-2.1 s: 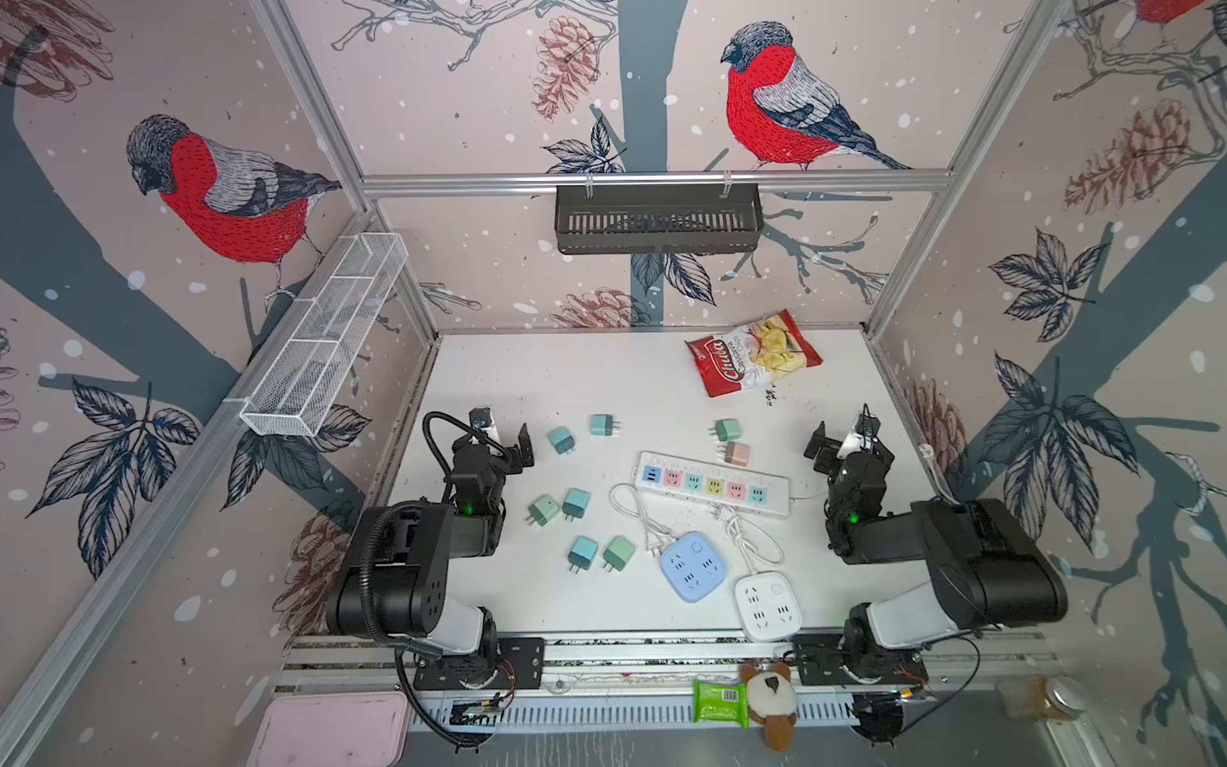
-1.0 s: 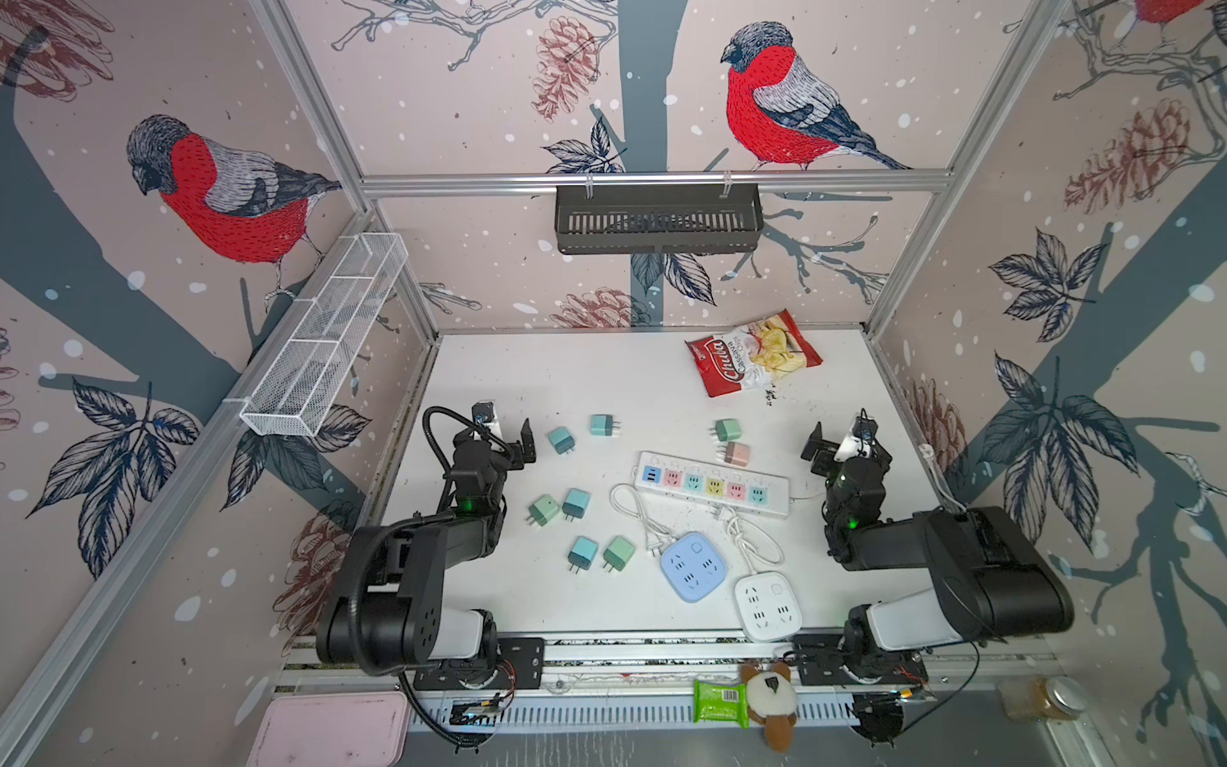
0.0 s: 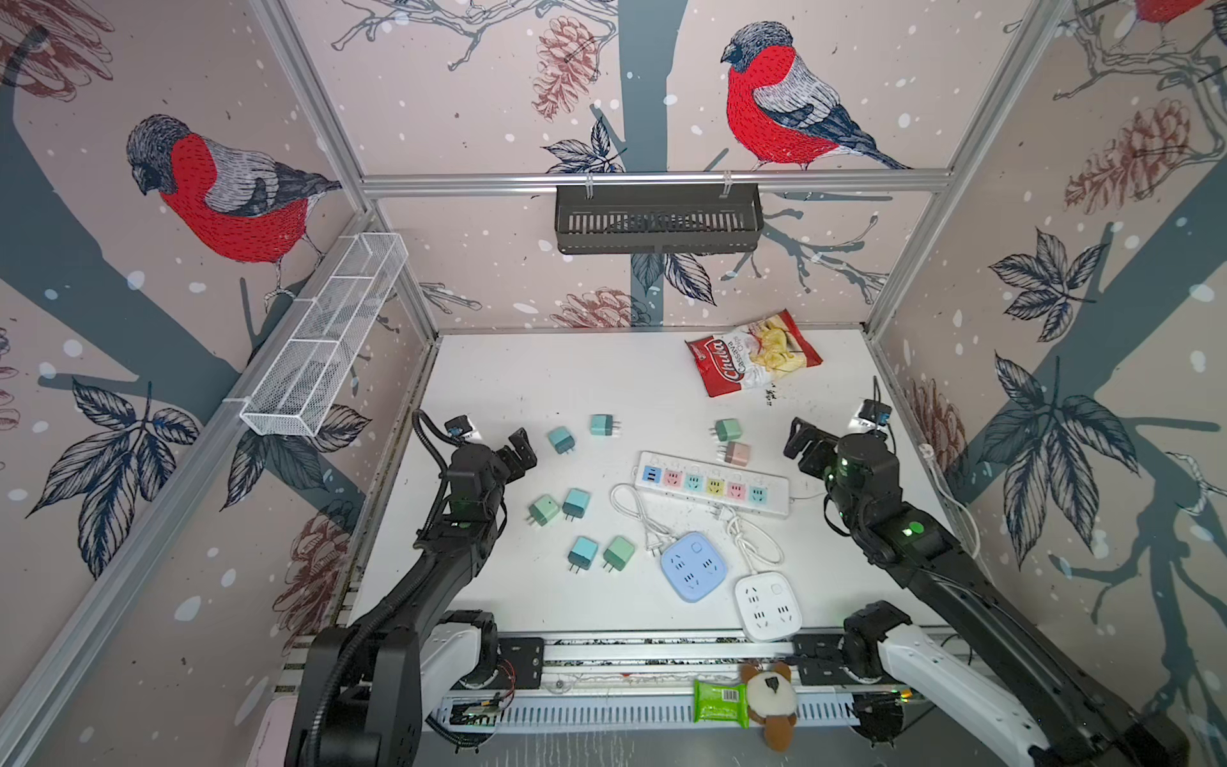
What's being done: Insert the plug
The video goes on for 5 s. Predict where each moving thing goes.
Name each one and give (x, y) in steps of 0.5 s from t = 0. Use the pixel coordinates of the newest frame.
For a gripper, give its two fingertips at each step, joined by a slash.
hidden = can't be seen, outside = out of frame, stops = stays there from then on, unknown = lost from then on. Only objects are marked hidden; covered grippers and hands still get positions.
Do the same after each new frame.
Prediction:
white square power socket: (767, 606) (767, 606) (767, 606) (767, 606) (739, 577) (732, 554) (731, 545) (730, 545) (730, 545) hidden (730, 545)
blue square power socket: (692, 566) (692, 566) (692, 566) (692, 566) (675, 556) stops
long white power strip with coloured sockets: (713, 483) (713, 483) (713, 483) (713, 483) (710, 466) (709, 453) stops
pink plug adapter: (736, 453) (736, 453) (736, 453) (736, 453) (735, 439) (733, 426) stops
robot's right gripper: (796, 420)/(844, 440) (737, 478)/(772, 483) (728, 534)/(756, 535) (733, 555)/(760, 555) (731, 537)/(735, 537) (729, 506)/(734, 506) (717, 493)/(738, 493) (718, 480)/(750, 479) (662, 496)/(686, 489) (610, 525)/(628, 515) (598, 561)/(615, 552)

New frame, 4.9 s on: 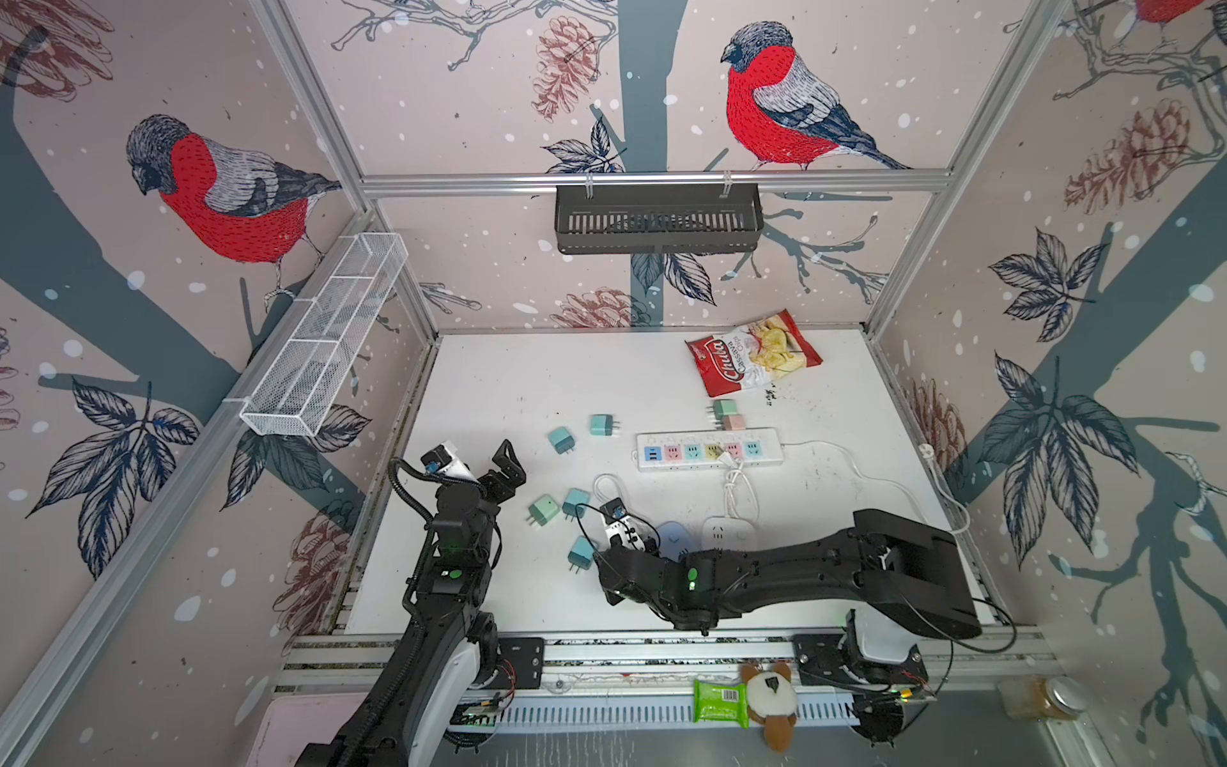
light green plug adapter: hidden (615, 552) (613, 552) hidden hidden hidden hidden (725, 491) (712, 490) (701, 499) (689, 507)
robot's left gripper: (466, 465)/(507, 442) (466, 465)/(506, 442) (466, 465)/(506, 443) (467, 465)/(507, 443) (467, 465)/(507, 443) (461, 471)/(500, 445) (488, 436)/(524, 417) (547, 426)/(577, 428) (620, 460)/(649, 472) (635, 473)/(665, 487) (653, 481)/(681, 496)
robot's right gripper: (594, 556)/(610, 547) (605, 568)/(624, 559) (604, 570)/(629, 560) (593, 553)/(620, 544) (593, 556)/(616, 546) (601, 562)/(619, 553) (639, 535)/(658, 523) (706, 505)/(725, 496) (699, 500)/(716, 488) (690, 509)/(705, 493) (677, 519)/(691, 501)

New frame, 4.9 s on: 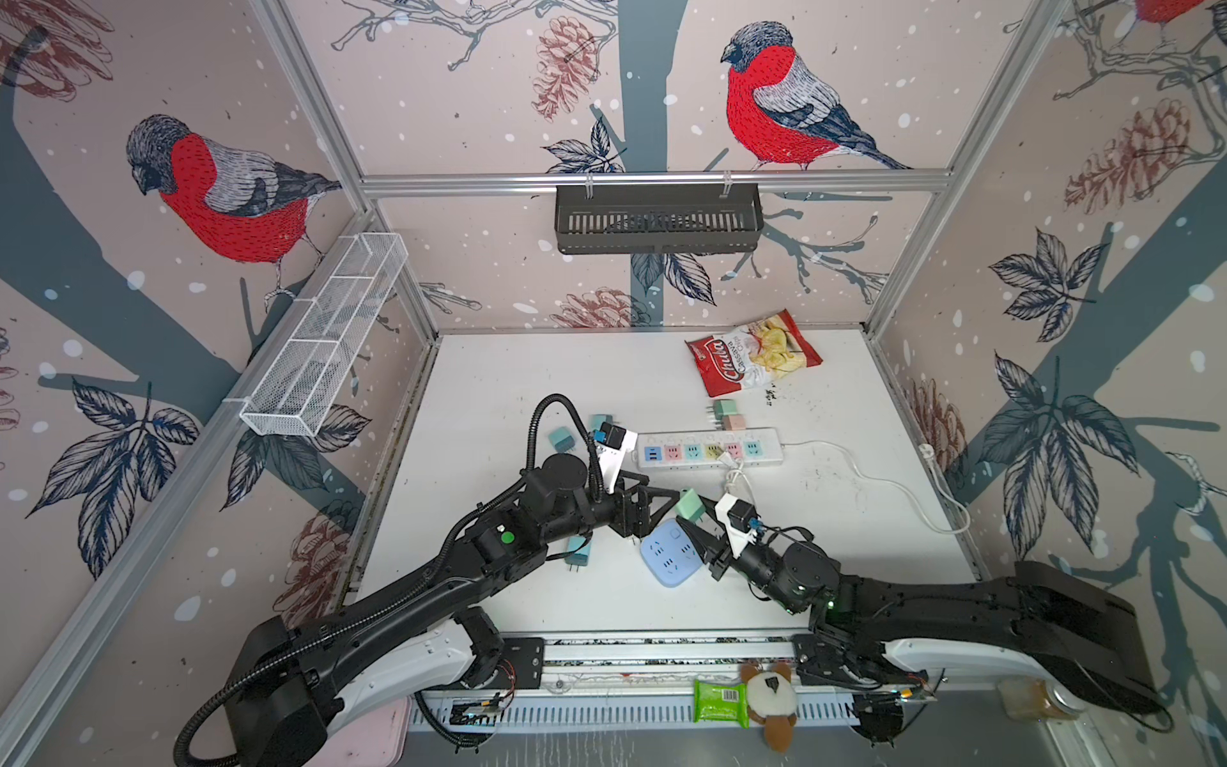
light green plug adapter: (690, 506) (686, 510) (684, 510) (654, 503) (625, 504) (657, 515) (678, 525) (699, 534) (721, 538) (734, 542) (744, 543)
robot's left gripper: (649, 480)/(678, 496) (669, 489)/(695, 506) (689, 497)/(698, 502) (661, 481)/(672, 488) (628, 490)/(639, 503) (665, 507)/(672, 522) (684, 516)/(690, 532) (710, 530)/(714, 547) (731, 531)/(734, 547) (744, 538)/(745, 554) (760, 540)/(760, 557)
robot's right gripper: (678, 517)/(693, 500) (675, 520)/(689, 501) (677, 521)/(692, 502) (683, 505)/(725, 474) (780, 433)/(831, 443) (828, 428)/(872, 455) (807, 427)/(852, 449) (811, 428)/(856, 451) stops

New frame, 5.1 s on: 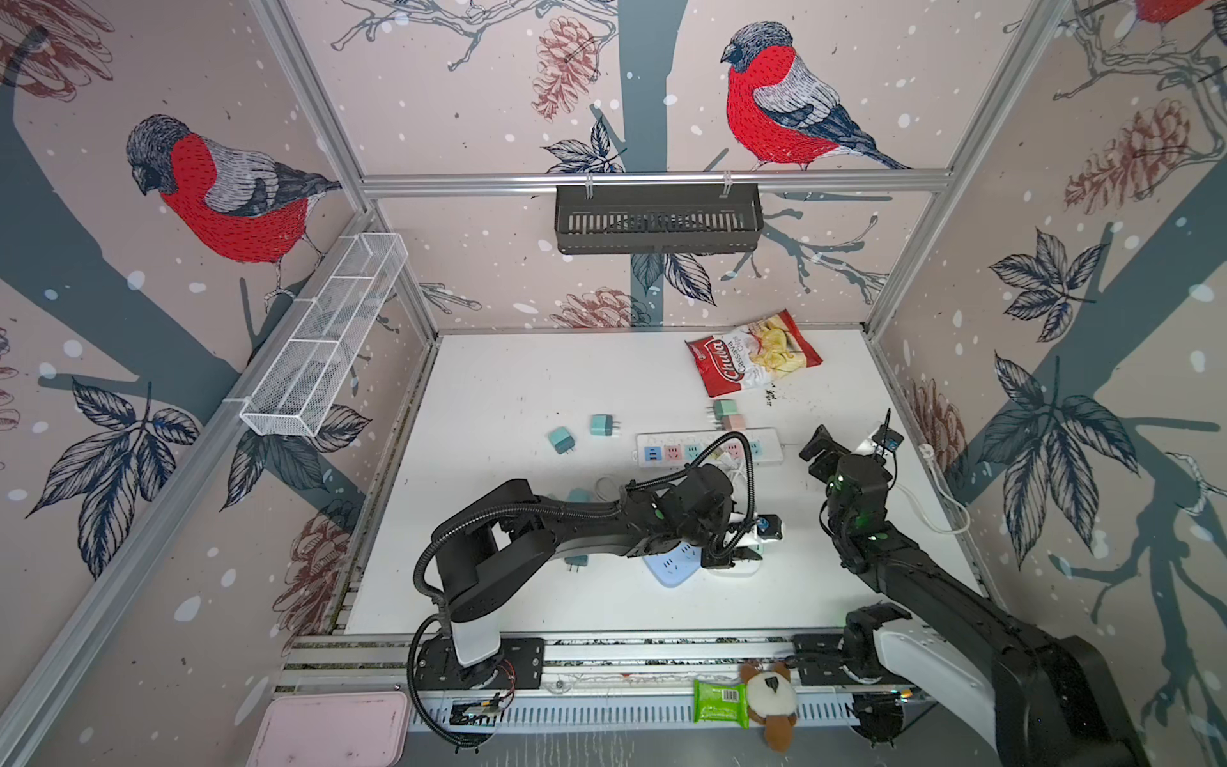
robot's left gripper: (761, 542)/(761, 558) (763, 544)/(763, 560) (763, 541)/(763, 557) (759, 543)/(760, 559) (756, 540)/(758, 555) (766, 535)/(768, 549) (770, 531)/(775, 546) (760, 478)/(778, 537) (550, 434)/(598, 449) (493, 434)/(534, 416) (473, 457)/(513, 437)
robot's right gripper: (821, 428)/(865, 454) (821, 428)/(865, 454) (822, 428)/(865, 454) (822, 427)/(864, 454) (822, 428)/(864, 454) (822, 427)/(865, 454) (822, 427)/(865, 454) (822, 428)/(865, 455) (821, 427)/(863, 454) (817, 425)/(860, 451) (714, 462)/(755, 466)

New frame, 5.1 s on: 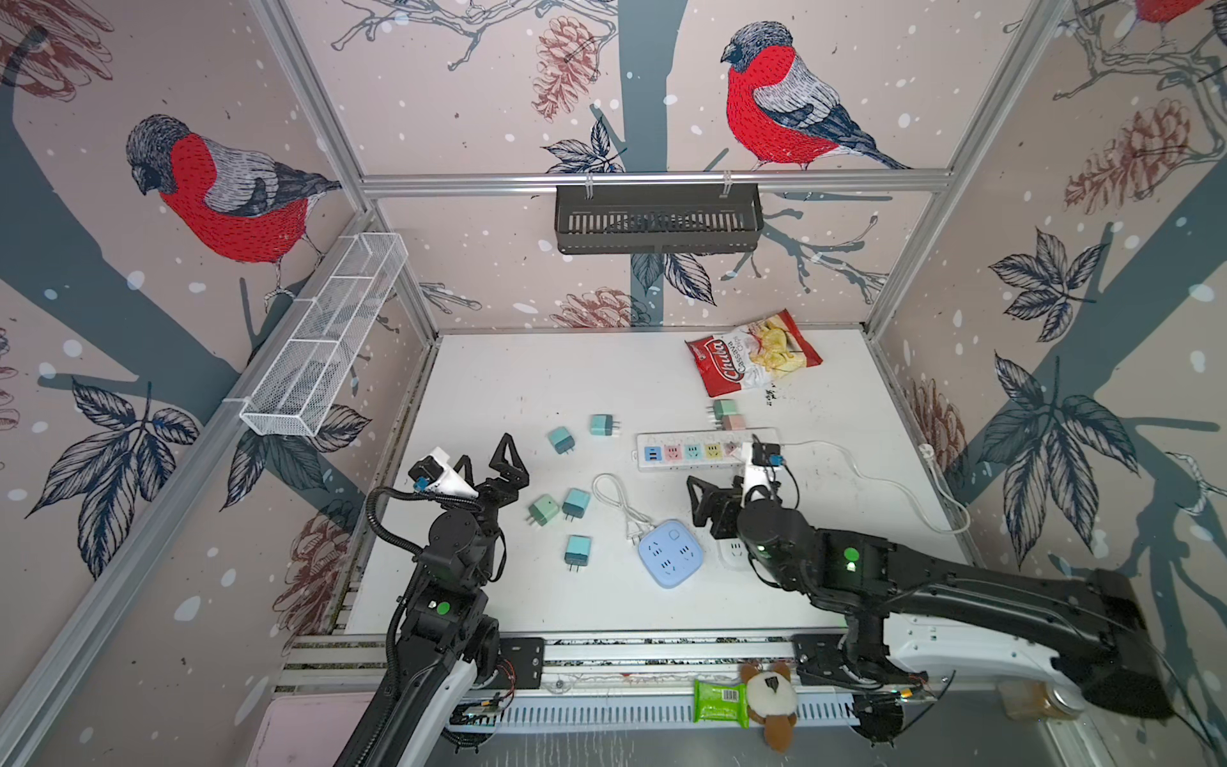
teal plug adapter: (577, 550) (577, 550) hidden hidden hidden hidden (594, 538) (689, 504) (736, 510) stops
robot's left gripper: (468, 457)/(508, 436) (473, 462)/(505, 436) (477, 468)/(509, 438) (475, 466)/(506, 437) (473, 466)/(506, 437) (474, 467)/(506, 437) (487, 450)/(522, 428) (515, 439)/(549, 430) (582, 442)/(613, 453) (660, 482)/(682, 521) (704, 492)/(724, 534)
robot's right gripper: (691, 479)/(733, 479) (580, 511)/(624, 503) (567, 525)/(601, 520) (550, 544)/(585, 537) (556, 556)/(591, 548) (561, 554)/(583, 550) (572, 531)/(595, 524) (684, 508)/(707, 501) (723, 508)/(744, 503) (717, 518)/(737, 507) (713, 525)/(732, 510)

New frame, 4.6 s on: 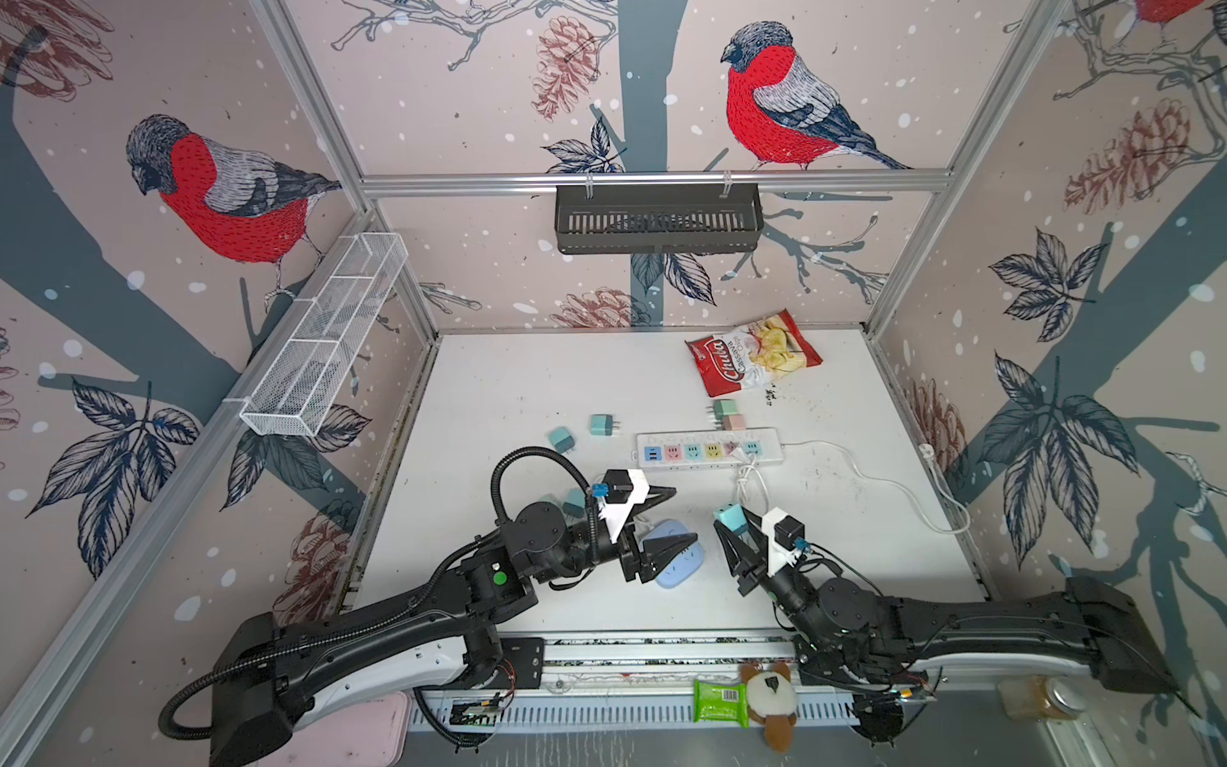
teal plug adapter: (730, 520) (733, 518) (735, 515) (738, 514) (744, 515) (706, 511) (682, 515) (694, 527) (712, 524) (724, 522) (731, 530)
robot's left gripper: (675, 491)/(695, 534) (707, 493)/(728, 533) (721, 495)/(742, 526) (737, 503)/(754, 526) (752, 508)/(761, 518) (714, 494)/(723, 504) (691, 500)/(698, 515) (707, 524)/(711, 540) (724, 522)/(728, 538) (732, 511)/(736, 527) (744, 519)/(747, 535)
robot's right gripper: (717, 522)/(736, 509) (714, 526)/(732, 510) (719, 525)/(738, 509) (723, 523)/(742, 508) (729, 520)/(749, 506) (728, 522)/(772, 494) (769, 486)/(814, 487) (785, 480)/(826, 493) (790, 482)/(827, 498) (776, 476)/(816, 490) (766, 472)/(799, 483)

